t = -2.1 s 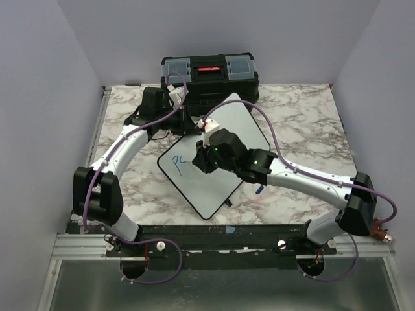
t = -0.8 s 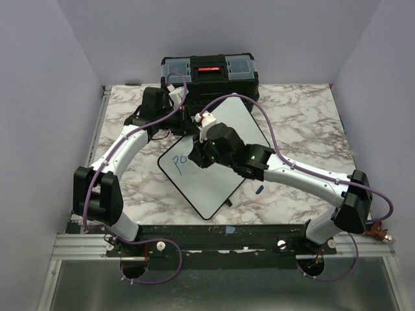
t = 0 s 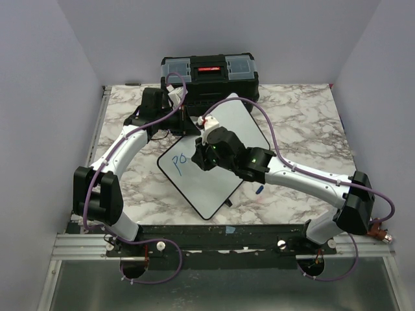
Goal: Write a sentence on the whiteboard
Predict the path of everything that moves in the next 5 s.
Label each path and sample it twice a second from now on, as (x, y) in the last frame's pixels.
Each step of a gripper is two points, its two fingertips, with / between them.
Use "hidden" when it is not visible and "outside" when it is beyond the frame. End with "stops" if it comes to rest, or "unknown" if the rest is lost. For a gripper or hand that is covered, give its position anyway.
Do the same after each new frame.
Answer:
white marker with blue tip: (201, 161) (202, 163) (204, 155) (203, 152) (201, 155) (202, 158) (204, 159) (206, 158) (207, 158) (212, 155) (216, 152)
robot's right gripper: (194, 157)/(195, 156) (194, 162)/(195, 162) (196, 146)/(197, 146) (197, 148)/(198, 147) (194, 151)/(195, 151) (195, 154)/(196, 153) (198, 155)/(200, 154) (199, 160)/(201, 159) (198, 157)/(199, 157) (206, 147)/(208, 146) (210, 148)/(211, 147)

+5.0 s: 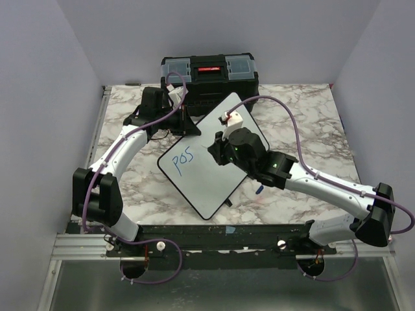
white marker with blue tip: (217, 152) (213, 154) (210, 155) (208, 154) (208, 156) (210, 158) (207, 152) (203, 149) (207, 152) (213, 150) (211, 152)
robot's right gripper: (210, 148)/(211, 147) (208, 149)/(210, 148) (203, 153)/(204, 153) (199, 150)/(201, 149) (201, 153)/(203, 152) (204, 158)/(205, 157) (199, 145)/(201, 145) (196, 144)/(197, 143) (201, 147)/(202, 146) (207, 146)/(208, 146) (204, 148)/(206, 147)

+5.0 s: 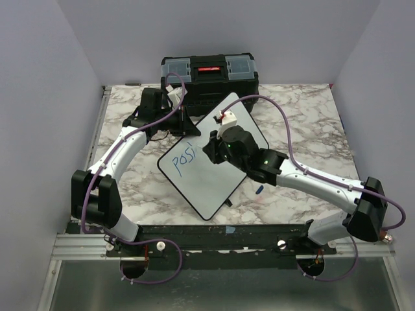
white marker with blue tip: (211, 152) (210, 153) (209, 147) (209, 145) (207, 145) (210, 150) (212, 153) (212, 150) (213, 146) (214, 143) (215, 141)
robot's right gripper: (204, 148)/(206, 147) (203, 149)/(204, 149) (204, 141)/(205, 140) (203, 141)/(204, 141) (199, 141)/(201, 140) (202, 145)/(204, 144) (206, 149)/(207, 149) (206, 145)/(208, 144) (209, 141)/(211, 140) stops

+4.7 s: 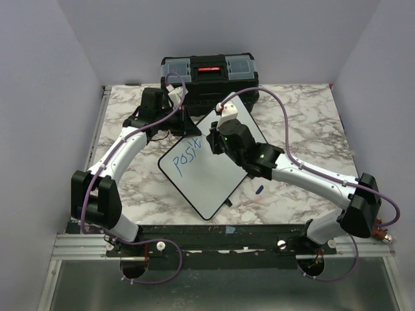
white marker with blue tip: (215, 142) (216, 141) (217, 140) (213, 135) (212, 137) (219, 136) (225, 139) (234, 137) (237, 142) (231, 144) (225, 140)
robot's right gripper: (208, 137)/(210, 136) (210, 142)/(212, 142) (212, 142)/(214, 142) (207, 129)/(208, 129) (207, 131)/(208, 130) (213, 130)/(214, 130) (219, 132)/(221, 132) (227, 132)/(229, 131) (230, 137)/(231, 137) (223, 140)/(225, 140) (218, 136)/(219, 135)

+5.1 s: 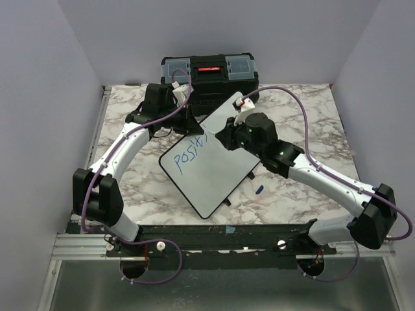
white marker with blue tip: (224, 138) (226, 140) (227, 141) (226, 137) (226, 130) (230, 130) (229, 133) (230, 134) (230, 132) (226, 128) (228, 128)
robot's right gripper: (217, 134)/(219, 134) (217, 132)/(218, 132) (221, 138)/(222, 138) (220, 132)/(221, 131) (220, 125)/(221, 125) (225, 124)/(227, 124) (223, 126)/(224, 126) (225, 132)/(226, 132) (224, 125)/(226, 125) stops

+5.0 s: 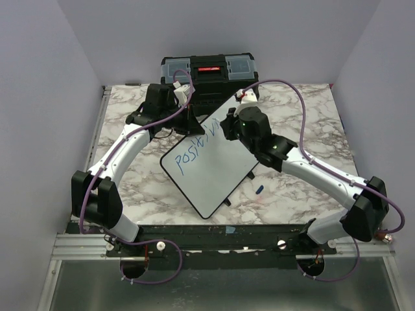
white marker with blue tip: (228, 128) (229, 128) (231, 128) (232, 127) (234, 125) (232, 122) (230, 121) (232, 122) (234, 123) stops
robot's right gripper: (223, 122)/(224, 122) (229, 120)/(231, 120) (227, 123)/(228, 123) (227, 123)/(228, 123) (229, 120)/(230, 120) (226, 117)/(228, 117) (224, 117)/(226, 117) (227, 124)/(228, 124) (228, 124)/(230, 124) (230, 119)/(231, 119) (230, 114)/(231, 114)

